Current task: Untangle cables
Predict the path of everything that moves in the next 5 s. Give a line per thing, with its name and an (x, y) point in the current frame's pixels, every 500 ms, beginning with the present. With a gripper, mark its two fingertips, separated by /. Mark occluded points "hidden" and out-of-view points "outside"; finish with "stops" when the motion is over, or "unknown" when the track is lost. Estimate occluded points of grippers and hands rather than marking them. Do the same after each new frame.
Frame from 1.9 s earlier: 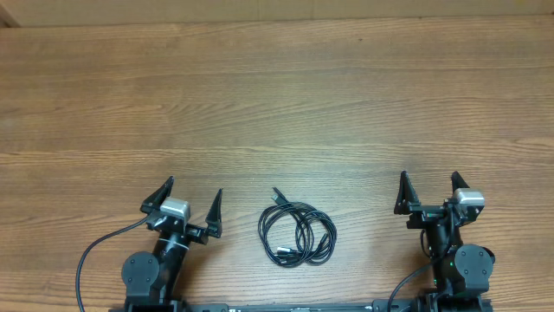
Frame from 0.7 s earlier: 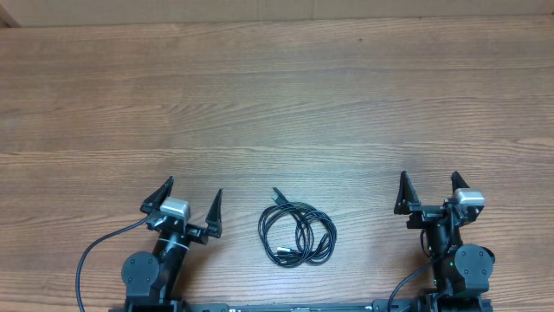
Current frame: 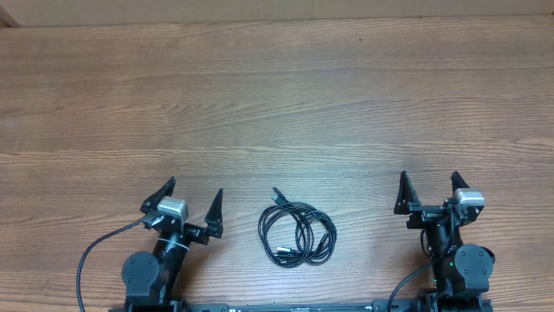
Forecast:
tangled black cable bundle: (298, 232) (298, 232) (298, 232) (298, 232) (298, 232) (298, 232) (298, 232) (298, 232) (298, 232) (298, 232) (315, 213)
robot's left gripper: (176, 179)/(219, 190) (173, 182)/(217, 193) (174, 169)/(218, 177) (198, 158)/(238, 171) (263, 184)/(293, 214) (264, 188)/(294, 216) (267, 195)/(296, 221) (270, 210)/(298, 241) (256, 211)/(286, 238) (253, 210)/(278, 230) (280, 211)/(280, 211)

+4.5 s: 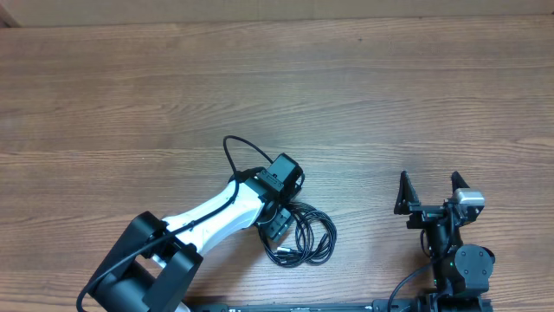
tangled black cable bundle: (298, 232) (315, 213) (332, 193) (343, 180) (350, 150) (359, 151) (373, 171) (385, 188) (366, 200) (331, 216) (324, 219)
robot's left gripper: (253, 210)/(278, 230) (280, 211)/(280, 211) (312, 183)/(312, 183) (319, 168)/(319, 168) (319, 137)/(319, 137) (311, 118)/(311, 118) (347, 154)/(347, 154) (368, 167)/(368, 167) (375, 164)/(375, 169) (349, 157)/(355, 172) (298, 162)/(312, 187)
robot's right gripper: (406, 172)/(452, 173) (406, 172)/(452, 173) (406, 172)/(452, 173) (406, 172)/(452, 173) (406, 169)/(455, 163) (419, 198)/(467, 189) (391, 212)/(412, 191) (393, 209)/(412, 197) (391, 212)/(409, 199) (389, 214)/(411, 199) (389, 212)/(420, 196)

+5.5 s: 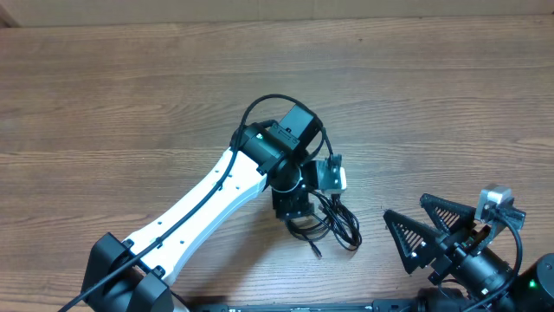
tangled black cable bundle: (324, 219) (324, 219) (324, 219) (329, 228) (343, 217) (361, 189) (363, 166) (364, 167) (363, 192) (370, 184) (371, 201)
robot's left gripper: (304, 179)/(308, 214) (315, 183)/(307, 224) (321, 179)/(315, 220) (323, 209)/(323, 210) (338, 201)/(338, 202) (351, 163)/(351, 164) (348, 135)/(349, 136) (339, 131)/(339, 132) (360, 159)/(361, 160) (362, 151)/(363, 153) (368, 181)/(368, 183)
robot's right gripper: (388, 212)/(421, 196) (388, 212)/(421, 196) (387, 213)/(420, 198) (389, 211)/(422, 198) (390, 210)/(423, 197) (390, 210)/(423, 197) (392, 211)/(427, 203) (418, 199)/(460, 197) (404, 206)/(447, 193) (402, 207)/(448, 192) (402, 201)/(449, 182)

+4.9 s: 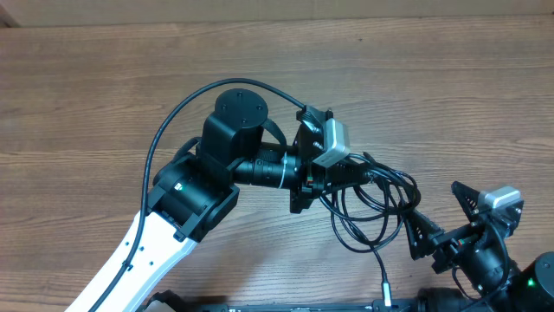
tangled black cable bundle: (370, 199) (371, 209) (363, 204) (354, 197) (358, 204) (384, 211) (379, 215) (359, 228) (356, 225) (359, 226) (362, 226)
robot's left gripper: (368, 176)/(368, 178) (367, 185)/(367, 186) (362, 159)/(364, 166) (344, 123)/(365, 165) (342, 151)/(358, 204) (336, 167)/(346, 222) (342, 150)/(346, 210) (355, 167)/(350, 226) (358, 199)/(358, 200) (358, 199)/(358, 200) (362, 210)/(362, 210)
robot's right gripper: (403, 201)/(450, 184) (395, 208)/(423, 188) (407, 200)/(410, 197) (407, 200)/(409, 199) (408, 199)/(409, 198) (428, 195)/(429, 194) (409, 200)/(409, 200) (394, 210)/(395, 209) (392, 212)/(396, 208) (386, 216)/(418, 190) (392, 212)/(424, 192)

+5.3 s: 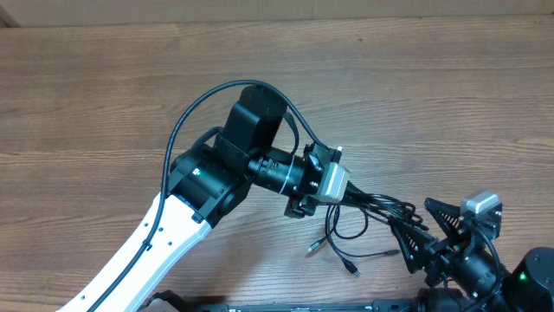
tangled black cable bundle: (364, 220) (369, 198) (367, 192) (359, 203) (340, 235) (334, 241) stops
robot's left gripper: (366, 205)/(366, 205) (364, 167)/(364, 167) (362, 168)/(362, 169) (361, 178)/(361, 178) (361, 176)/(361, 176) (331, 182)/(336, 204) (336, 212)/(336, 246) (341, 206)/(340, 245) (348, 222)/(343, 263) (348, 238)/(341, 280) (347, 250)/(340, 293)
robot's right gripper: (393, 217)/(424, 201) (394, 218)/(429, 202) (410, 194)/(432, 183) (433, 173)/(470, 163) (404, 182)/(437, 167) (403, 182)/(446, 167) (432, 170)/(481, 180) (450, 164)/(492, 185) stops

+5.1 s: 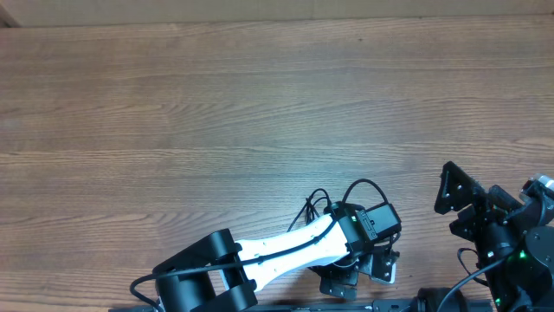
tangled black cable bundle: (331, 238) (331, 237) (331, 240) (332, 241) (333, 240) (309, 223) (297, 208) (305, 194) (316, 180) (324, 175) (329, 182)
robot's left gripper: (346, 251)/(340, 294) (343, 247)/(341, 286) (336, 247)/(337, 285) (342, 254)/(343, 282) (339, 267)/(339, 272) (322, 247)/(322, 248) (312, 240)/(312, 241) (316, 217)/(316, 218) (322, 225)/(321, 226) (328, 210)/(328, 210) (334, 191)/(334, 191)
robot's right gripper: (449, 166)/(492, 187) (449, 166)/(492, 187) (451, 163)/(493, 184) (451, 163)/(493, 184) (451, 163)/(493, 184) (453, 159)/(496, 179) (449, 152)/(491, 174) (403, 152)/(445, 161) (363, 165)/(394, 158) (360, 176)/(389, 168) (364, 174)/(395, 169)

